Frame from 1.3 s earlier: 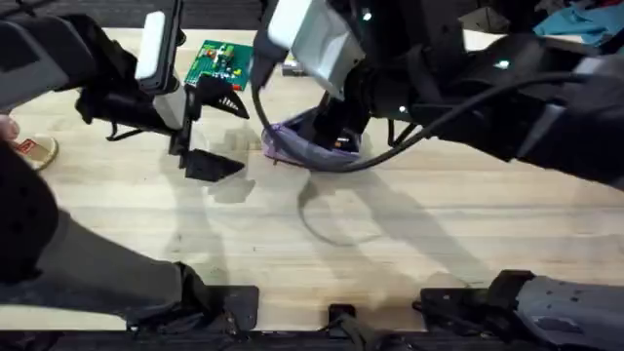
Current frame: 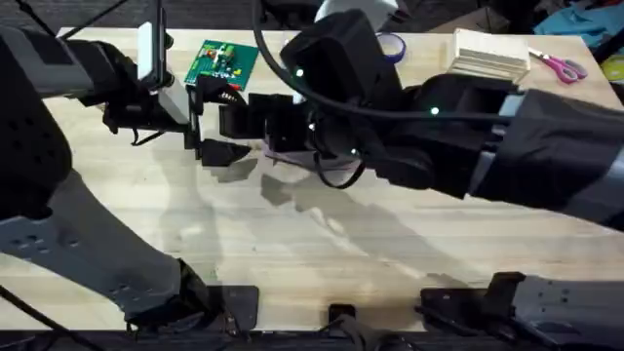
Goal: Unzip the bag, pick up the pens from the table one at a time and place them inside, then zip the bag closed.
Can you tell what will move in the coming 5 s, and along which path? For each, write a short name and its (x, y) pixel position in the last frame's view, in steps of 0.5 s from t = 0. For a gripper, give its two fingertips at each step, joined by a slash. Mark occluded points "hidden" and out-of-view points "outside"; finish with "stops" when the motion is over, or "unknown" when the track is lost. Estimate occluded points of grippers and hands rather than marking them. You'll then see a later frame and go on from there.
robot's left gripper: (248, 105)/(253, 144) (248, 105)/(253, 144) (248, 105)/(253, 144) (248, 105)/(253, 144) (248, 105)/(253, 144) (248, 105)/(253, 144) (248, 105)/(253, 144) (248, 105)/(253, 144) (248, 105)/(253, 144) (249, 96)/(256, 136) (270, 101)/(273, 141)
robot's right gripper: (239, 120)/(292, 122) (243, 108)/(298, 116) (241, 115)/(296, 123) (226, 114)/(276, 124) (239, 116)/(285, 126) (262, 124)/(278, 128) (271, 128)/(277, 129) (271, 126)/(273, 126) (268, 118)/(268, 118) stops

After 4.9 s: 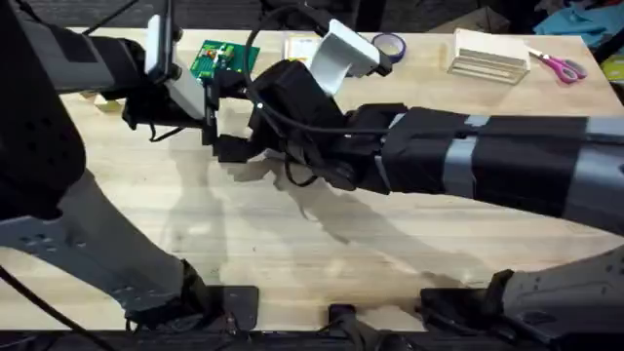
robot's left gripper: (265, 99)/(269, 139) (279, 114)/(280, 141) (281, 128)/(281, 130) (282, 128)/(282, 128) (282, 128)/(282, 128) (287, 130)/(287, 130) (284, 129)/(284, 130) (284, 129)/(284, 130) (280, 111)/(280, 150) (278, 102)/(278, 140) (258, 70)/(264, 105)
robot's right gripper: (267, 119)/(267, 119) (266, 119)/(266, 119) (276, 119)/(276, 119) (330, 115)/(330, 115) (374, 117)/(374, 117) (386, 137)/(386, 137) (401, 141)/(421, 150) (411, 125)/(459, 142) (409, 115)/(460, 132) (432, 127)/(491, 130) (454, 125)/(520, 125)

